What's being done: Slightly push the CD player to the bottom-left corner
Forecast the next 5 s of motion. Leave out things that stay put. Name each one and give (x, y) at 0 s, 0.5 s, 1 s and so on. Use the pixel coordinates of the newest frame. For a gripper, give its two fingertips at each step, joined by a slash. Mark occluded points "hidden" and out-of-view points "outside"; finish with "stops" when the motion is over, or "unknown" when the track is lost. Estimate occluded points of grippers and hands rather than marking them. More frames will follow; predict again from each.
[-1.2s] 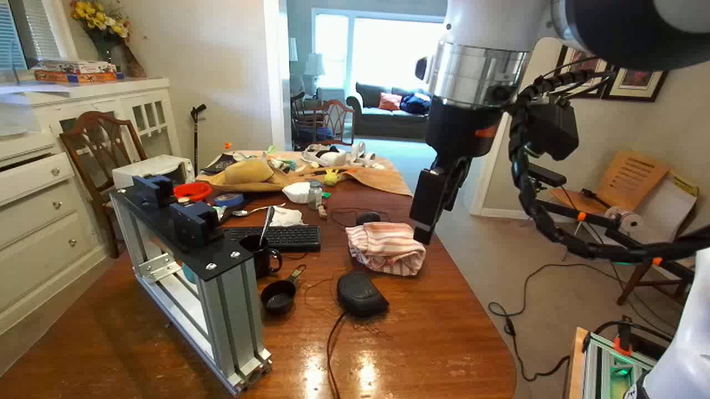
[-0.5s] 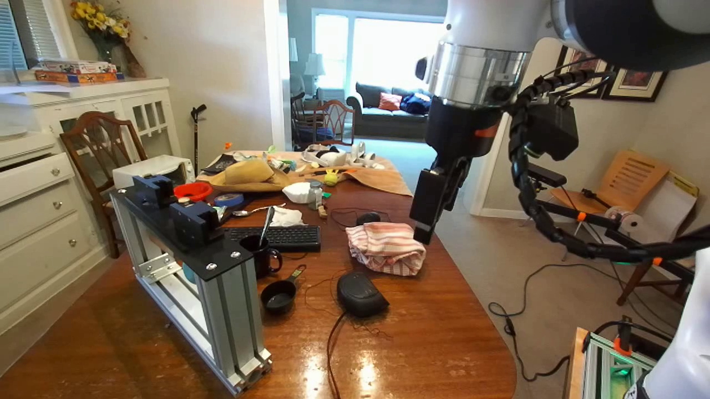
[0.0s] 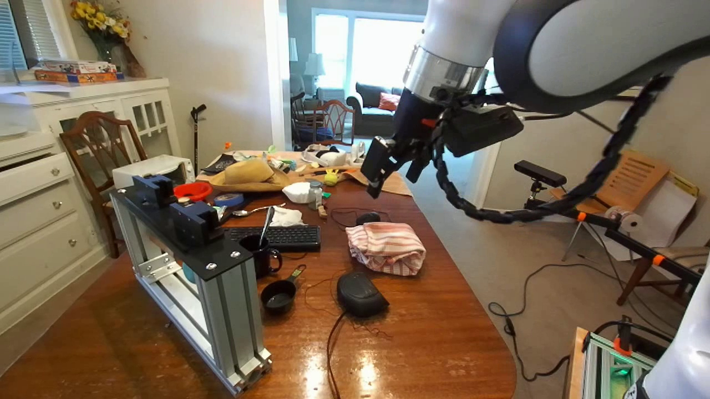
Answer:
black portable CD player: (362, 295) (362, 295) (362, 295) (362, 295) (362, 295) (362, 295) (362, 295) (362, 295) (364, 297) (373, 304) (382, 309)
gripper: (409, 179)/(374, 194) (413, 186)/(376, 192) (413, 212)/(375, 217) (407, 232)/(369, 235) (404, 242)/(375, 246) (365, 241)/(359, 243) (334, 237)/(334, 237) (335, 258)/(335, 258) (342, 274)/(342, 274) (354, 286)/(354, 286) (366, 282)/(366, 282)

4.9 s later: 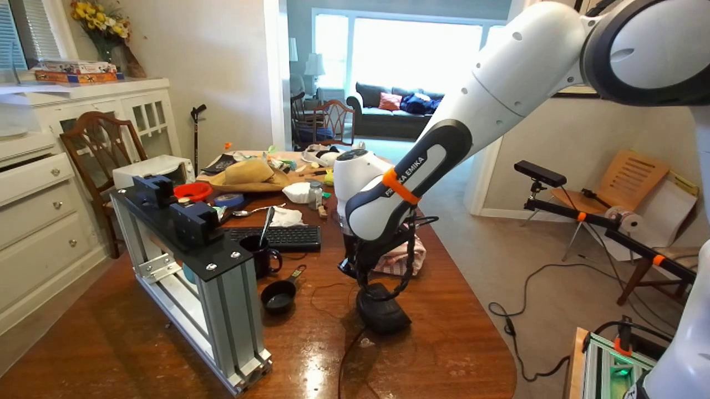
black portable CD player: (382, 309) (383, 310) (383, 310) (383, 310) (383, 310) (383, 310) (387, 313) (396, 321) (406, 328) (410, 332) (410, 332)
gripper: (364, 283)/(364, 283) (381, 286)/(381, 286) (383, 284)/(382, 285) (375, 294)/(375, 294) (359, 288)/(359, 289) (354, 272)/(353, 272) (359, 286)/(358, 286) (365, 294)/(365, 294) (381, 302)/(381, 302) (391, 299)/(391, 299) (399, 266)/(381, 270)

